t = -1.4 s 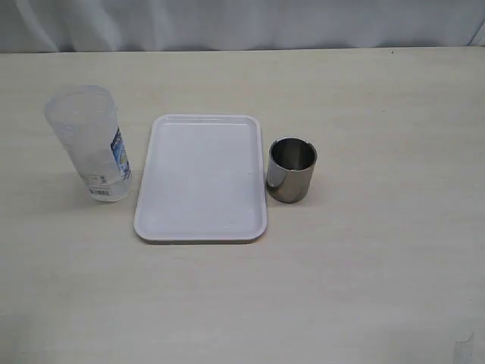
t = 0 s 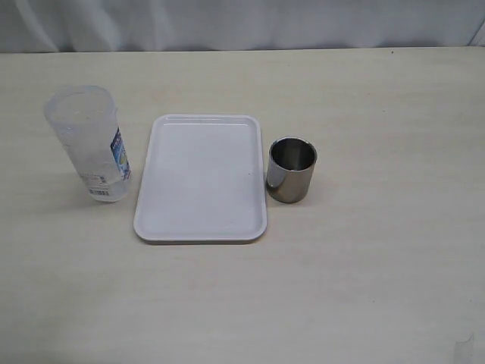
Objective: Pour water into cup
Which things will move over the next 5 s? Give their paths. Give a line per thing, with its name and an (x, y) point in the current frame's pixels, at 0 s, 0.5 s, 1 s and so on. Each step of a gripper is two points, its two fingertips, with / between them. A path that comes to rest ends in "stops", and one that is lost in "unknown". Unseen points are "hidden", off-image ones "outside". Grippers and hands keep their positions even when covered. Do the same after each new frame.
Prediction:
clear plastic container with blue label: (91, 143) (91, 143) (91, 143) (91, 142) (93, 140) (98, 138) (99, 137) stops
robot's left gripper: outside (14, 144)/(84, 172) (42, 142)/(104, 166) (76, 136)/(128, 161) (82, 125)/(132, 149) (103, 114)/(151, 141) (97, 114)/(147, 138) (103, 118)/(138, 132) stops
robot's right gripper: outside outside outside outside outside outside outside outside (420, 143)/outside (319, 176)/(375, 133) (287, 178)/(330, 143)

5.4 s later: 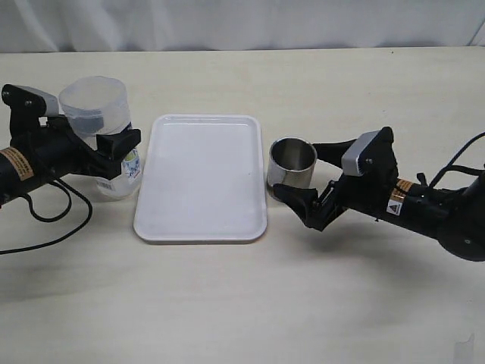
clear plastic container with blue label: (102, 136) (102, 136) (102, 136) (102, 136) (102, 136) (102, 136) (103, 136) (111, 112) (133, 83) (168, 73) (176, 80)
stainless steel cup: (291, 169) (291, 169) (291, 169) (291, 169) (291, 169) (294, 167) (291, 171) (288, 155) (282, 141) (245, 142) (217, 152)
robot's left gripper: (106, 120)/(141, 135) (106, 120)/(141, 135) (106, 120)/(141, 135) (106, 120)/(141, 135) (106, 120)/(141, 135) (106, 120)/(141, 135) (108, 119)/(142, 135) (104, 89)/(139, 107) (136, 67)/(171, 89) (169, 57)/(203, 85) (180, 67)/(204, 106)
robot's right gripper: (273, 187)/(309, 150) (264, 188)/(295, 150) (265, 184)/(297, 147) (264, 183)/(297, 147) (263, 182)/(294, 146) (268, 175)/(291, 149) (265, 181)/(286, 154) (263, 176)/(283, 147) (256, 154)/(275, 125) (223, 156)/(235, 128) (197, 171)/(207, 137)

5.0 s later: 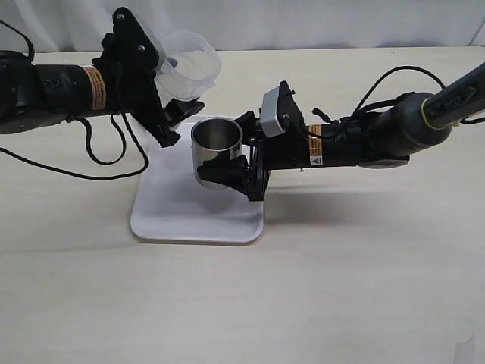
clear plastic container with blue label: (176, 80) (179, 81) (182, 82) (186, 83) (187, 85) (188, 86) (189, 88) (189, 89) (190, 86) (191, 81) (190, 73)
robot's left gripper: (180, 67)/(204, 106) (183, 63)/(201, 109) (186, 61)/(198, 110) (190, 59)/(197, 110) (192, 59)/(195, 110) (194, 58)/(193, 109) (195, 59)/(192, 109) (197, 59)/(190, 108) (205, 54)/(195, 101) (210, 54)/(195, 97) (216, 49)/(197, 88)
robot's right gripper: (197, 171)/(207, 137) (197, 168)/(207, 133) (197, 163)/(208, 126) (194, 165)/(206, 128) (194, 167)/(205, 130) (193, 172)/(203, 134) (193, 178)/(200, 138) stops

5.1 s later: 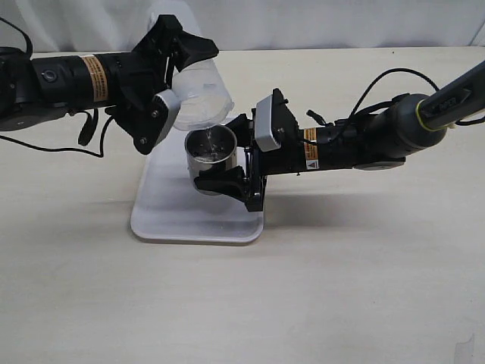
clear plastic container with blue label: (189, 71) (190, 67) (192, 67) (191, 71) (130, 52) (78, 56) (59, 72) (58, 77) (55, 79) stops
stainless steel cup: (211, 159) (211, 159) (212, 159) (214, 156) (216, 154) (216, 152) (216, 151) (216, 150) (216, 150) (217, 149) (245, 131)
robot's left gripper: (217, 49)/(198, 86) (219, 50)/(198, 86) (220, 48)/(201, 85) (206, 43)/(205, 96) (117, 27)/(159, 47) (54, 37)/(96, 42) (48, 64)/(89, 69) (46, 62)/(91, 70) (41, 65)/(96, 74) (26, 73)/(86, 81) (2, 117)/(69, 124)
robot's right gripper: (193, 180)/(200, 140) (193, 180)/(200, 141) (194, 181)/(201, 141) (194, 175)/(203, 137) (196, 172)/(207, 135) (196, 171)/(208, 134) (196, 168)/(208, 132) (196, 168)/(208, 132) (196, 168)/(208, 132) (196, 168)/(208, 132) (230, 136)/(244, 104)

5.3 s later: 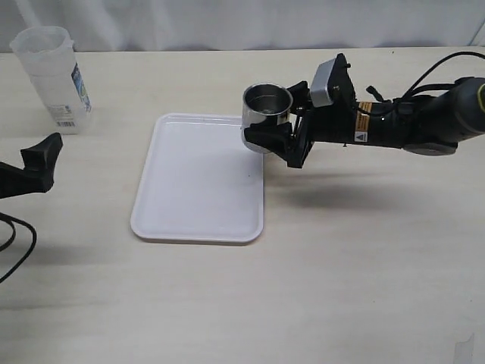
stainless steel cup: (266, 118) (254, 126) (241, 133) (236, 141) (234, 149) (233, 154) stops
robot's left gripper: outside/(57, 135) outside/(66, 145) outside/(27, 143) outside outside stops
robot's right gripper: (243, 132)/(258, 102) (214, 154)/(227, 120) (214, 153)/(227, 119) (214, 162)/(227, 130) (213, 169)/(225, 137) (211, 166)/(225, 130) (210, 156)/(224, 119) (241, 46)/(242, 44) outside outside outside

